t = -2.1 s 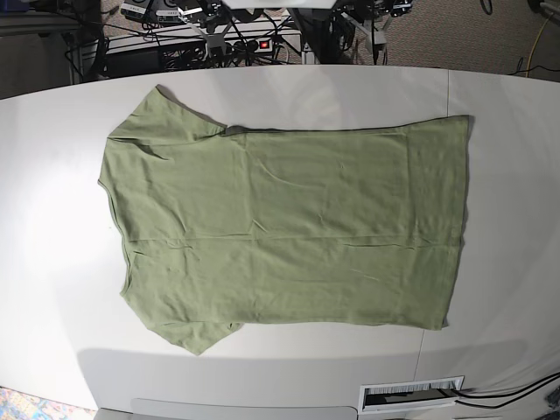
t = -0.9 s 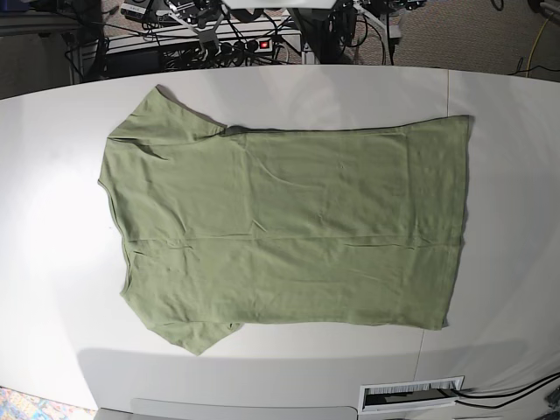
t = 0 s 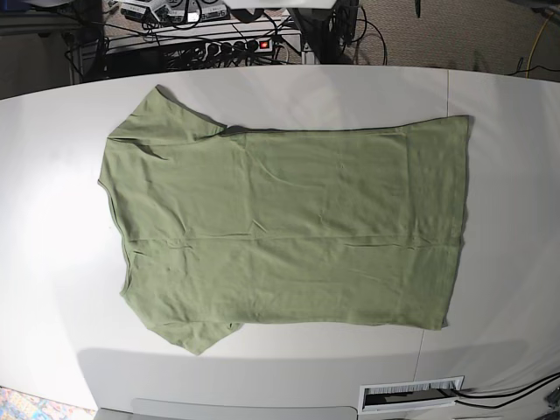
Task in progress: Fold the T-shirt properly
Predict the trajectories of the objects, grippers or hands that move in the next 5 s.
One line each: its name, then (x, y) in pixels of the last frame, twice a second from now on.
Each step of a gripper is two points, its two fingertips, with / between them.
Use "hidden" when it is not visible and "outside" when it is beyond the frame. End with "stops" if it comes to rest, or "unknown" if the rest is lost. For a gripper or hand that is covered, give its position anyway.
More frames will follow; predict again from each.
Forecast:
robot's left gripper: outside outside outside (424, 8)/(423, 8) (424, 46)/(423, 45) (427, 106)/(426, 105) (438, 125)/(433, 117) (443, 125)/(438, 115) (448, 129)/(443, 119) (429, 144)/(429, 142) (444, 125)/(444, 123)
robot's right gripper: outside outside (120, 9)/(120, 9) (116, 31)/(115, 32) (107, 40)/(107, 41) (97, 79)/(97, 79) (85, 97)/(84, 98) (90, 92)/(84, 99) (90, 92)/(84, 99) (81, 98)/(74, 104) (89, 90)/(82, 97)

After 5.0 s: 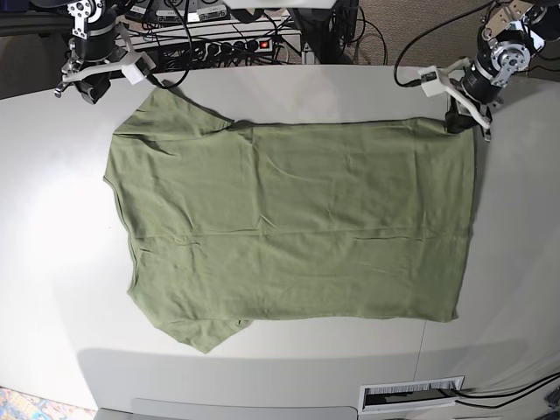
green T-shirt: (285, 219) (280, 213) (280, 213) (280, 213) (280, 213) (280, 213) (280, 213) (281, 207) (285, 193) (287, 174) (288, 179)
robot's left gripper: (444, 125)/(444, 123) (429, 111)/(429, 109) (429, 110)/(429, 108) (429, 110)/(429, 108) (429, 110)/(429, 108) (428, 108)/(428, 106) (428, 108)/(428, 106) (428, 108)/(428, 106) (438, 91)/(438, 89) (454, 83)/(453, 82) (466, 114)/(465, 113)
robot's right gripper: (89, 90)/(82, 97) (110, 79)/(98, 93) (140, 76)/(128, 94) (143, 77)/(130, 95) (145, 77)/(132, 95) (164, 80)/(149, 98) (156, 82)/(142, 99) (144, 97)/(143, 97) (147, 75)/(146, 76) (129, 51)/(128, 52) (126, 93)/(125, 93)

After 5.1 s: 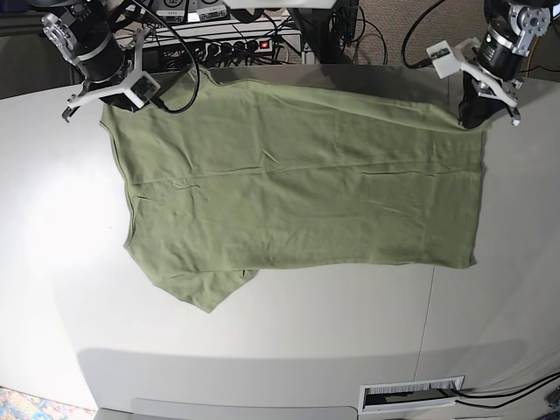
green T-shirt: (288, 181) (294, 192) (294, 192) (294, 195) (294, 195) (294, 194) (294, 194) (294, 194) (295, 195) (297, 181) (299, 167)
robot's left gripper: (463, 125)/(462, 124) (468, 154)/(466, 152) (465, 152)/(464, 150) (463, 155)/(462, 154) (460, 157)/(459, 155) (465, 161)/(454, 151) (437, 167)/(437, 166) (433, 151)/(433, 150) (427, 141)/(427, 141) (430, 108)/(430, 107) (430, 88)/(430, 87)
robot's right gripper: (126, 101)/(126, 102) (136, 131)/(135, 132) (127, 154)/(126, 154) (123, 168)/(122, 168) (122, 171)/(121, 172) (126, 168)/(114, 176) (109, 162)/(109, 163) (106, 163)/(105, 164) (137, 159)/(137, 159) (137, 131)/(137, 131) (133, 123)/(133, 123)

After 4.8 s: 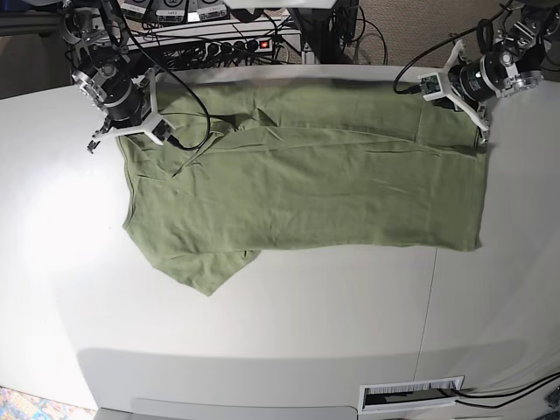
robot's left gripper: (431, 97)/(431, 96) (435, 99)/(435, 98) (439, 120)/(439, 120) (466, 202)/(466, 201) (482, 243)/(475, 238) (475, 256)/(461, 249) (479, 249)/(465, 245) (481, 250)/(467, 246) (477, 242)/(464, 238) (457, 239)/(456, 238) (455, 242)/(454, 241)
robot's right gripper: (135, 123)/(135, 123) (134, 124)/(134, 124) (128, 132)/(127, 133) (123, 144)/(122, 144) (134, 155)/(134, 156) (134, 154)/(133, 155) (134, 154)/(132, 155) (134, 154)/(132, 155) (136, 153)/(134, 154) (134, 164)/(132, 164) (147, 208)/(132, 214)

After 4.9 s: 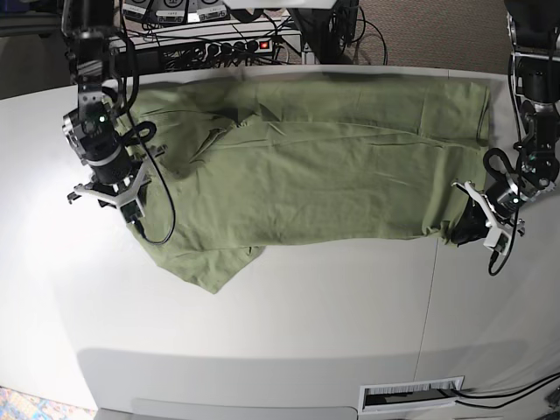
green T-shirt: (298, 164) (298, 164) (296, 163) (295, 163) (295, 162) (294, 162) (294, 162) (293, 160) (287, 158) (279, 153) (278, 142)
robot's left gripper: (455, 245)/(454, 244) (455, 234)/(453, 233) (442, 228)/(441, 227) (440, 223)/(438, 221) (440, 213)/(439, 212) (440, 213)/(439, 212) (440, 214)/(439, 212) (433, 218)/(432, 216) (427, 196)/(426, 194) (463, 181)/(462, 179) (463, 146)/(462, 144)
robot's right gripper: (136, 195)/(127, 199) (165, 253)/(151, 258) (169, 295)/(155, 299) (172, 267)/(159, 271) (176, 260)/(163, 264) (176, 250)/(175, 251) (178, 246)/(177, 246) (155, 262)/(154, 263) (154, 247)/(153, 248) (148, 234)/(147, 234) (145, 213)/(145, 214)

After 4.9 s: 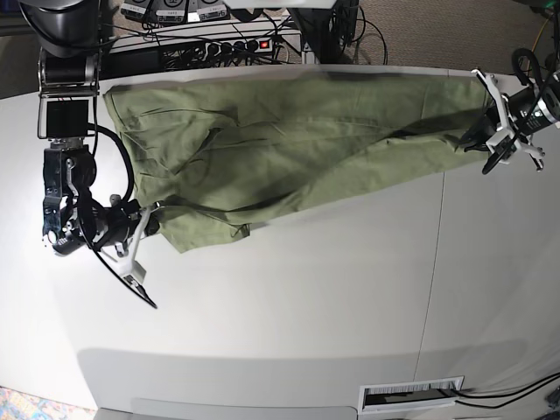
green T-shirt: (277, 144) (278, 137) (282, 137) (283, 136) (286, 136) (289, 136) stops
robot's left gripper: (463, 151)/(462, 149) (465, 137)/(464, 136) (467, 137)/(466, 135) (479, 147)/(466, 129) (478, 149)/(464, 131) (492, 148)/(476, 137) (502, 141)/(485, 134) (493, 136)/(477, 129) (482, 135)/(475, 132) (455, 152)/(454, 151) (484, 144)/(480, 141)
robot's right gripper: (152, 217)/(151, 217) (131, 214)/(130, 214) (144, 187)/(143, 188) (141, 181)/(140, 182) (156, 192)/(147, 199) (194, 164)/(194, 164) stops

